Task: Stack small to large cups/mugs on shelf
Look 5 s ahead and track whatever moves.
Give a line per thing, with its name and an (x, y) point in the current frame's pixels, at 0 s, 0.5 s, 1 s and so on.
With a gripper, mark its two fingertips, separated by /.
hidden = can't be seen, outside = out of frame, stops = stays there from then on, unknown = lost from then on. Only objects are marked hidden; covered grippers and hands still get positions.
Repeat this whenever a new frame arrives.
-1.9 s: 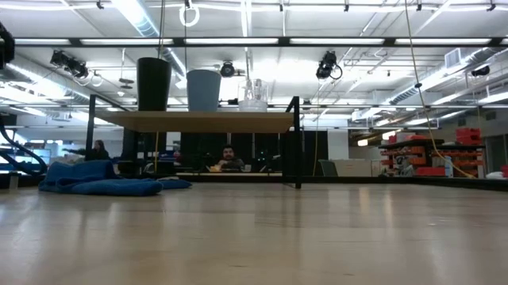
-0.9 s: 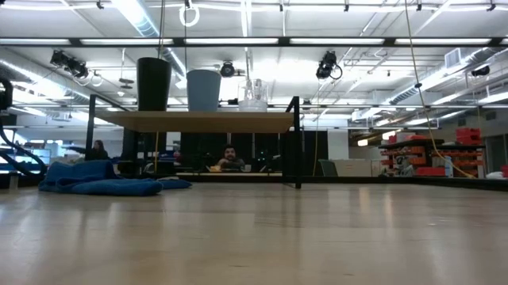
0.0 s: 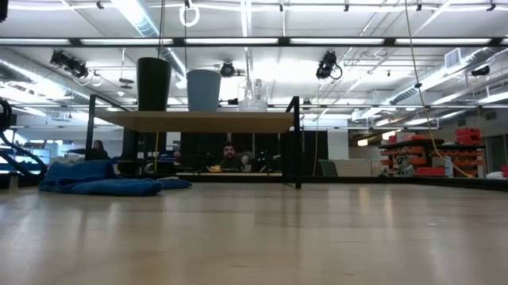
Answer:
left gripper: outside (67, 15)/(72, 8) (66, 35)/(73, 21) (65, 45)/(73, 28) (65, 68)/(72, 43) (65, 78)/(72, 49) stops
right gripper: outside (459, 0)/(466, 4) (453, 11)/(464, 23) (452, 19)/(465, 34) (450, 42)/(458, 66) (448, 51)/(454, 79) stops

